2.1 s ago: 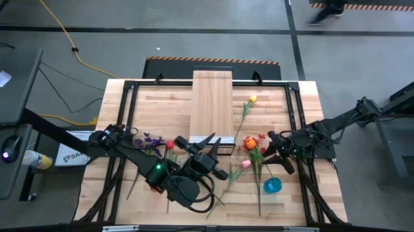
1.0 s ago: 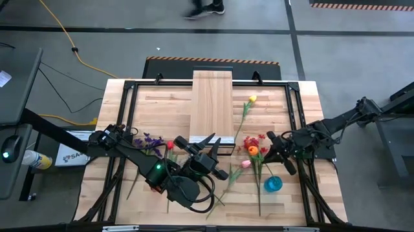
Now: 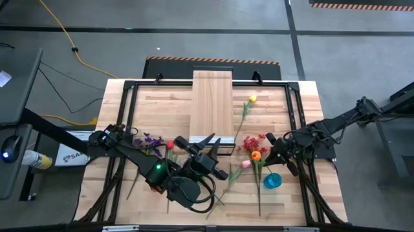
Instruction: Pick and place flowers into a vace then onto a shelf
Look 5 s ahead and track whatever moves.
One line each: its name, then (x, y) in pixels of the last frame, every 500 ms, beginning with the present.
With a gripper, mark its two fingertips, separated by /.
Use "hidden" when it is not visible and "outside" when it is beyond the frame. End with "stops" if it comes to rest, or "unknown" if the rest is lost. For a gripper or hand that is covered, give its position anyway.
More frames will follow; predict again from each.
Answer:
robot's right gripper: (262, 165)/(262, 165) (264, 167)/(263, 167) (264, 168)/(264, 168) (266, 169)/(265, 168) (267, 170)/(266, 168) (267, 170)/(266, 168) (268, 172)/(265, 165) (269, 173)/(265, 164) (274, 175)/(269, 167) (280, 172)/(273, 164) (286, 169)/(278, 160)

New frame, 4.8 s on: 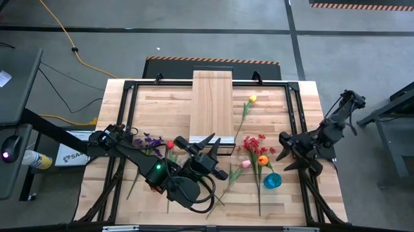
robot's left gripper: (214, 132)/(220, 138) (206, 133)/(212, 139) (186, 120)/(193, 127) (154, 92)/(161, 99) (170, 119)/(175, 124) (157, 140)/(163, 144) (144, 152)/(150, 154) (144, 161)/(150, 163) (145, 162)/(150, 164) (142, 160)/(149, 163) (143, 155)/(155, 161)
robot's right gripper: (284, 170)/(276, 161) (288, 170)/(279, 162) (293, 171)/(283, 163) (295, 168)/(285, 159) (293, 160)/(283, 151) stops

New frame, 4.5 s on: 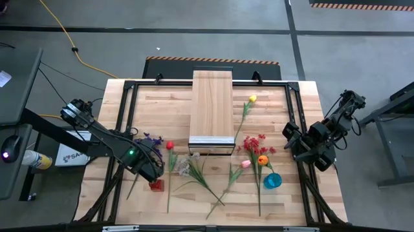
purple flower bunch: (144, 160) (144, 160) (144, 160) (144, 160) (144, 160) (143, 159) (143, 159) (144, 159) (145, 158) (145, 154) (150, 146)
robot's left gripper: (142, 160)/(149, 163) (143, 155)/(155, 161) (145, 155)/(157, 162) (141, 160)/(153, 165) (138, 167)/(149, 170) (135, 166)/(146, 168) (134, 161)/(145, 163) (136, 161)/(145, 163) (142, 161)/(144, 162) (141, 159)/(143, 160) (146, 149)/(149, 150)

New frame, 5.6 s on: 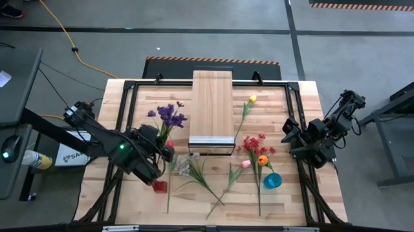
purple flower bunch: (164, 134) (171, 141) (169, 149) (166, 157) (164, 160) (164, 158) (163, 161) (161, 164) (160, 167) stops
robot's left gripper: (165, 135)/(167, 136) (172, 146)/(174, 147) (167, 162)/(168, 163) (168, 167)/(169, 169) (166, 163)/(167, 165) (166, 161)/(167, 163) (164, 164)/(166, 167) (162, 169)/(164, 171) (161, 171)/(163, 174) stops

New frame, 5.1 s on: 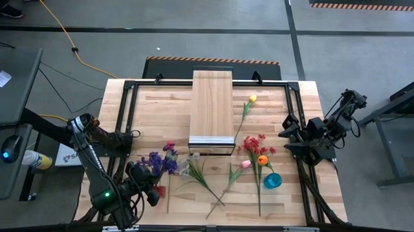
robot's left gripper: (159, 173)/(161, 175) (159, 173)/(161, 175) (159, 173)/(161, 175) (158, 175)/(160, 177) (157, 175)/(159, 177) (155, 173)/(161, 179) (149, 173)/(160, 184) (147, 180)/(157, 193) (147, 191)/(154, 205) (146, 196)/(154, 210) (151, 179)/(153, 197)

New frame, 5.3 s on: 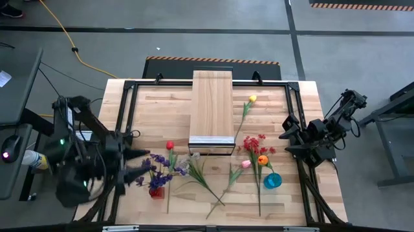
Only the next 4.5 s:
robot's left gripper: (151, 149)/(155, 165) (156, 117)/(163, 128) (151, 114)/(164, 118) (160, 130)/(173, 132) (167, 145)/(179, 145) (164, 146)/(177, 147) (165, 152)/(177, 153) (166, 156)/(179, 158) (161, 154)/(174, 156) (160, 154)/(173, 156)
robot's right gripper: (285, 149)/(279, 138) (291, 143)/(285, 132) (305, 130)/(299, 117) (313, 121)/(306, 110) (320, 115)/(312, 104) (321, 111)/(315, 100) (318, 108)/(312, 98) stops

